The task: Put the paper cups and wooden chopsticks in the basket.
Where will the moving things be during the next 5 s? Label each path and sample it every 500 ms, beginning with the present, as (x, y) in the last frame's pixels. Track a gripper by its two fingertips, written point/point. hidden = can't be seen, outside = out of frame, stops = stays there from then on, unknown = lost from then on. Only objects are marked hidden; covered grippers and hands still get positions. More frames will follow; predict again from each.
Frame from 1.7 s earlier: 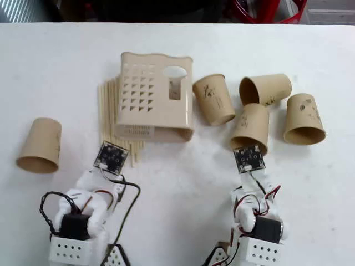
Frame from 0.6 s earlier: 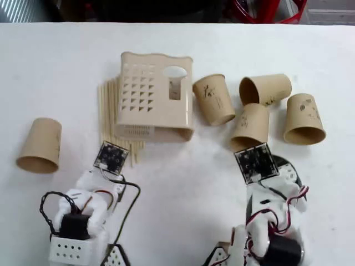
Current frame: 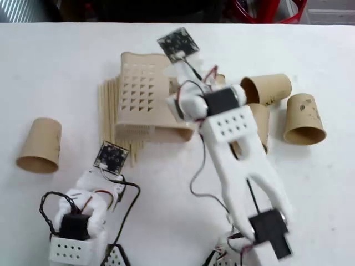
beige plastic basket: (155, 98) (155, 98) (157, 99) (158, 103) (156, 111) (156, 115) (169, 117) (179, 120) (182, 127) (185, 136) (176, 136)
left gripper: (115, 172)/(110, 170) (115, 172)/(110, 170) (115, 172)/(110, 170) (115, 172)/(110, 170) (115, 172)/(110, 170) (114, 172)/(110, 170) (115, 172)/(110, 170) (115, 172)/(110, 170) (115, 172)/(110, 170) (115, 172)/(110, 170) (106, 163)/(101, 160)
right gripper: (179, 93)/(200, 83) (176, 92)/(197, 85) (180, 92)/(195, 88) (183, 93)/(193, 91) (182, 97)/(192, 95) (187, 97)/(197, 95) (205, 100)/(216, 100) (219, 104)/(230, 105) (223, 112)/(232, 111) (224, 120)/(233, 118) (216, 118)/(225, 115)

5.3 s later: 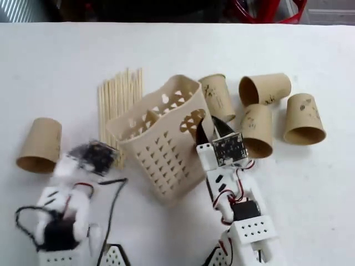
beige plastic basket: (164, 139) (162, 140) (160, 141) (158, 143) (157, 139) (168, 138) (175, 138) (181, 139) (183, 141) (181, 143) (169, 123)
left gripper: (92, 150)/(87, 145) (109, 142)/(98, 131) (126, 134)/(109, 117) (143, 126)/(120, 103) (139, 126)/(118, 106) (150, 126)/(136, 113) (158, 129)/(148, 120) (163, 133)/(156, 126) (167, 136)/(161, 130) (168, 138)/(163, 133) (157, 120)/(151, 117)
right gripper: (202, 118)/(211, 115) (199, 119)/(208, 116) (197, 119)/(205, 117) (194, 120)/(202, 117) (196, 121)/(206, 118) (204, 127)/(231, 117) (209, 131)/(242, 119) (213, 134)/(248, 122) (215, 137)/(250, 127) (216, 141)/(247, 137) (204, 152)/(230, 140)

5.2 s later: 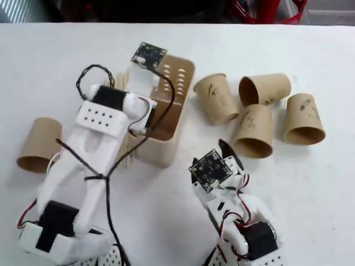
beige plastic basket: (161, 110) (168, 108) stops
left gripper: (149, 108)/(143, 105) (155, 100)/(149, 98) (160, 100)/(145, 98) (158, 94)/(137, 88) (156, 88)/(129, 79) (143, 88)/(110, 76) (111, 121)/(70, 116) (105, 141)/(62, 136) (105, 145)/(63, 139) stops
right gripper: (195, 158)/(220, 139) (223, 161)/(247, 154) (224, 162)/(250, 154) (229, 160)/(255, 153) (235, 159)/(260, 152) (252, 154)/(273, 148) (296, 144)/(314, 132) (298, 158)/(322, 139) (300, 154)/(326, 136) (304, 144)/(331, 128) (309, 139)/(335, 128)

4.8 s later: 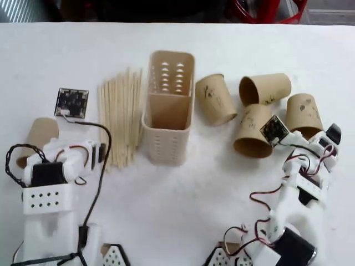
brown paper cup: (304, 120) (304, 119) (303, 119) (303, 119) (303, 119) (306, 118) (310, 118) (314, 118) (266, 78) (181, 62) (174, 58)
left gripper: (105, 146)/(64, 141) (107, 144)/(65, 141) (108, 142)/(66, 142) (109, 144)/(67, 142) (111, 145)/(69, 143) (112, 145)/(72, 143) (114, 145)/(76, 142) (116, 145)/(80, 141) stops
right gripper: (307, 139)/(334, 124) (313, 139)/(335, 134) (317, 138)/(335, 140) (312, 137)/(328, 133) (308, 135)/(321, 126) (313, 131)/(325, 123) (320, 125)/(331, 122) (328, 120)/(337, 121) (288, 70)/(297, 71) (201, 49)/(210, 48) (190, 51)/(199, 51)

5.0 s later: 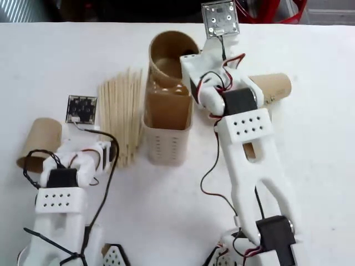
brown paper cup: (174, 58) (173, 66) (171, 73) stops
brown paper cup: (255, 131) (255, 131) (255, 131) (255, 131) (255, 131) (255, 132) (258, 119) (261, 102) (232, 93) (203, 83) (174, 74)
right gripper: (190, 51)/(199, 51) (225, 78)/(248, 68) (261, 105)/(297, 85) (262, 141)/(291, 120) (260, 146)/(292, 125) (261, 144)/(273, 136) (268, 129)/(276, 126) (277, 110)/(285, 109) (249, 95)/(257, 94) (221, 81)/(230, 80) (194, 66)/(202, 65)

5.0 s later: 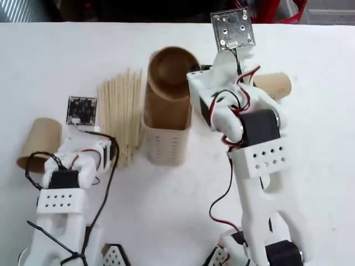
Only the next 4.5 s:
brown paper cup: (265, 90) (265, 90) (265, 90) (265, 90) (265, 91) (266, 97) (247, 84) (221, 68) (190, 59) (165, 52)
right gripper: (194, 66)/(202, 65) (196, 62)/(232, 54) (222, 76)/(257, 62) (252, 94)/(281, 72) (255, 99)/(273, 85) (274, 101)/(282, 96) (263, 79)/(271, 77) (242, 54)/(251, 53) (210, 43)/(218, 42) (185, 34)/(192, 33)

